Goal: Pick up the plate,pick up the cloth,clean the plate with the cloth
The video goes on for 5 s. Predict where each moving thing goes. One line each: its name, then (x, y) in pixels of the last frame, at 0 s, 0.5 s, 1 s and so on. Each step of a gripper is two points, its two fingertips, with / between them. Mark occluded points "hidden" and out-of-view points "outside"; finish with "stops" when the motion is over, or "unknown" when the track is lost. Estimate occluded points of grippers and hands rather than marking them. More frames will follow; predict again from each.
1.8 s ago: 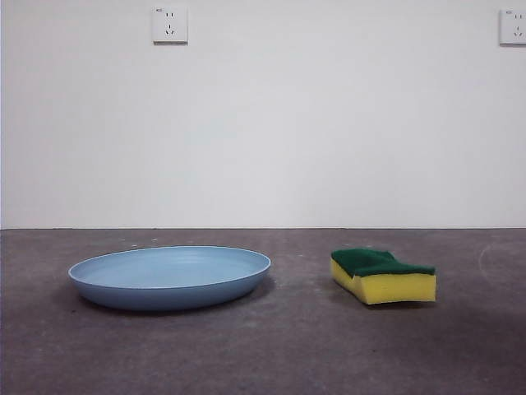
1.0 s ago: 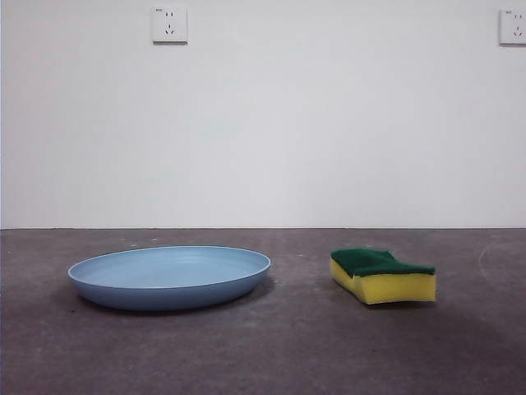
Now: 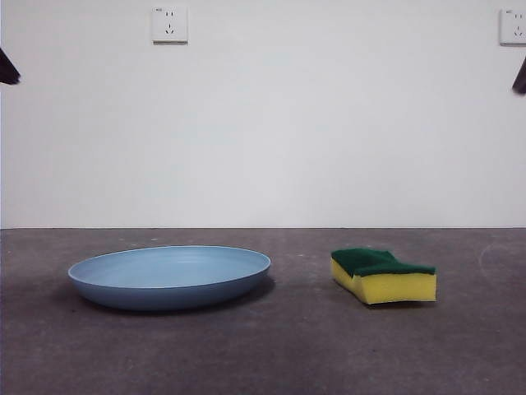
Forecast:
blue plate: (169, 277) (169, 277) (169, 277) (169, 277) (169, 277) (169, 277) (164, 225) (112, 82) (124, 68) (137, 135) (204, 181)
yellow and green sponge: (383, 276) (383, 276) (383, 276) (383, 276) (383, 276) (383, 276) (383, 276) (383, 276) (379, 281) (369, 219) (305, 152)
left gripper: (19, 78)/(16, 82) (69, 137)/(27, 166) (88, 212)/(42, 233) (96, 244)/(52, 257) (112, 249)/(68, 261) (120, 271)/(82, 279) (103, 205)/(95, 207) (46, 61)/(39, 66) (58, 49)/(52, 55) (77, 108)/(71, 113) (142, 152)/(135, 156)
right gripper: (514, 89)/(519, 93) (488, 92)/(524, 122) (482, 93)/(524, 128) (482, 93)/(524, 128) (482, 93)/(524, 128) (482, 93)/(524, 128) (428, 80)/(479, 118) (373, 177)/(415, 185) (372, 249)/(394, 250) (368, 213)/(379, 212) (308, 142)/(318, 142)

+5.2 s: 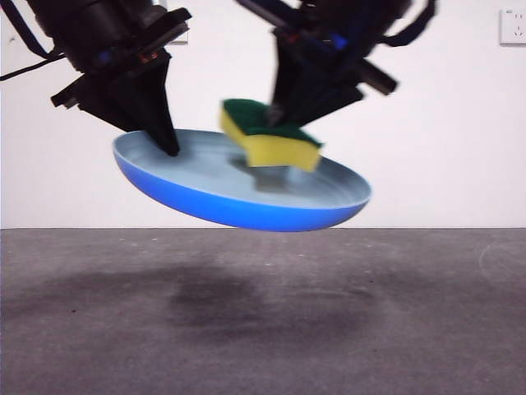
blue plate: (242, 180) (254, 190) (281, 166) (297, 166) (297, 172) (225, 201) (174, 267) (166, 276) stops
yellow and green sponge: (270, 136) (265, 202) (300, 145) (311, 188) (339, 160) (298, 116) (408, 8) (376, 72) (382, 236) (386, 278) (386, 278)
left gripper: (175, 154)/(168, 157) (187, 149)/(181, 151) (204, 139)/(197, 143) (219, 131)/(213, 134) (213, 142)/(206, 146) (167, 154)/(161, 157) (116, 252)/(111, 253) (169, 159)/(116, 166) outside outside outside
right gripper: (274, 124)/(284, 126) (267, 190)/(282, 190) (304, 138)/(316, 139) (311, 178)/(326, 177) (337, 158)/(347, 157) (300, 108)/(312, 110) outside (376, 65)/(386, 67) (366, 224)/(399, 221) (358, 235)/(412, 238) (375, 66)/(381, 68)

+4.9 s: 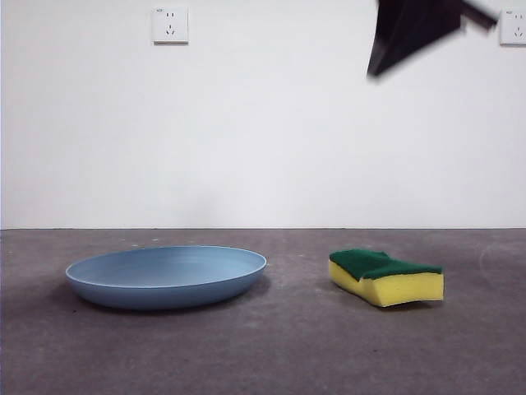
left gripper: outside outside (39, 44)/(35, 49) (31, 59)/(27, 65) (8, 10)/(5, 16) outside outside outside outside outside outside
right gripper: (370, 76)/(376, 78) (411, 1)/(416, 1) (443, 52)/(447, 58) (445, 52)/(449, 58) (445, 52)/(449, 58) (445, 52)/(449, 58) (445, 52)/(449, 58) (445, 52)/(449, 58) (445, 52)/(449, 58) (464, 38)/(468, 44) outside

